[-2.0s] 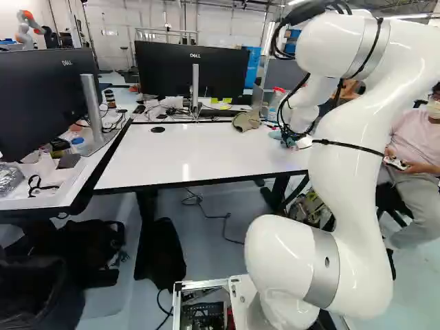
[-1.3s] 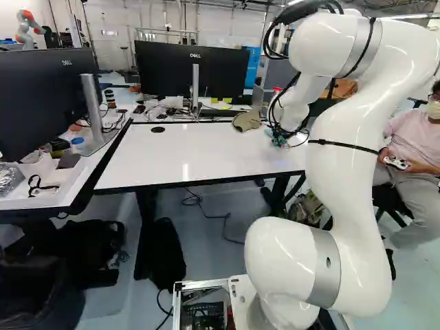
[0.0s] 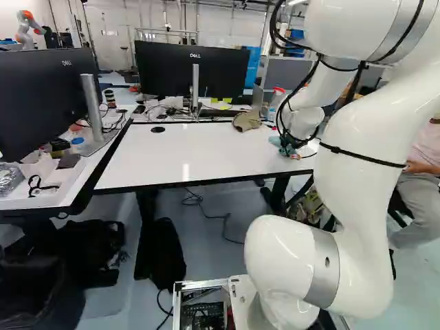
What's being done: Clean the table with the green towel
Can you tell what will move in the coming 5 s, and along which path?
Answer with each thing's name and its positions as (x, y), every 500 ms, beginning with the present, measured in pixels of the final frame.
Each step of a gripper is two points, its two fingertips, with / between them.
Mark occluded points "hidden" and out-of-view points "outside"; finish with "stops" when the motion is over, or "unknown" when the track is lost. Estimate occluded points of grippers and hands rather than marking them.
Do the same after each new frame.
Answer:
green towel: (285, 144) (278, 142) (271, 140) (263, 140) (259, 141) (257, 142) (255, 143) (258, 137) (265, 130) (270, 127) (272, 128)
robot's right gripper: (283, 149)/(288, 150) (279, 142)/(283, 143) (270, 138)/(275, 139) (263, 140)/(267, 140) (256, 143)/(261, 143) (254, 145)/(258, 145) (254, 145)/(259, 145) (260, 137)/(264, 137) (268, 128)/(272, 129) (272, 125)/(276, 126) (271, 127)/(275, 127)

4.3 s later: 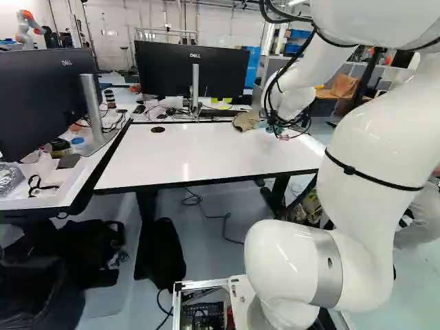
green towel: (269, 127) (271, 128) (271, 130) (269, 134) (267, 138) (267, 138) (268, 138) (269, 141) (272, 140) (269, 137) (265, 135)
robot's right gripper: (270, 126)/(275, 127) (272, 126)/(276, 126) (270, 131)/(274, 131) (269, 136)/(273, 137) (268, 141)/(271, 141) (268, 141)/(271, 141) (268, 142)/(272, 143) (270, 147)/(274, 147) (275, 144)/(278, 145) (271, 140)/(275, 140) (264, 138)/(268, 139)

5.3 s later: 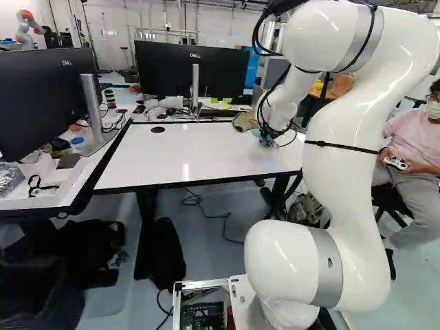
green towel: (264, 136) (267, 140) (271, 139) (270, 137) (266, 135) (262, 134) (261, 134) (260, 136) (264, 141) (266, 144) (267, 146)
robot's right gripper: (263, 140)/(267, 141) (268, 144)/(272, 145) (275, 144)/(279, 144) (272, 139)/(276, 140) (265, 138)/(268, 138) (264, 135)/(267, 136) (259, 132)/(263, 133) (261, 136)/(265, 137) (264, 141)/(269, 141) (268, 146)/(273, 146) (269, 146)/(273, 147)

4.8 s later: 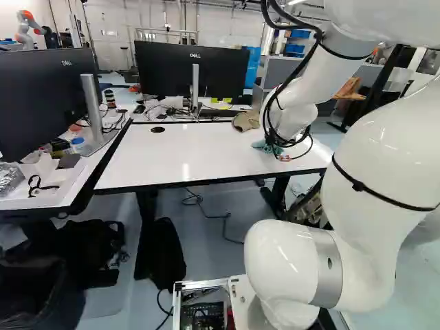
green towel: (267, 146) (264, 143) (256, 137) (247, 138) (240, 140) (240, 147) (241, 157) stops
robot's right gripper: (269, 146)/(273, 147) (266, 142)/(271, 143) (257, 136)/(262, 137) (248, 137)/(252, 137) (241, 140)/(246, 140) (236, 139)/(251, 140) (230, 138)/(259, 139) (230, 138)/(258, 139) (226, 138)/(254, 138) (220, 139)/(248, 139) (220, 140)/(249, 139)

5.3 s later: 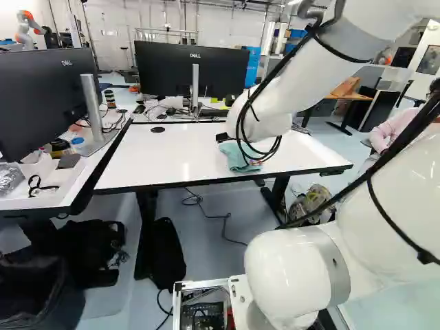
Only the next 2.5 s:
robot's right gripper: (221, 141)/(249, 140) (222, 143)/(250, 143) (223, 147)/(252, 146) (225, 149)/(254, 149) stops

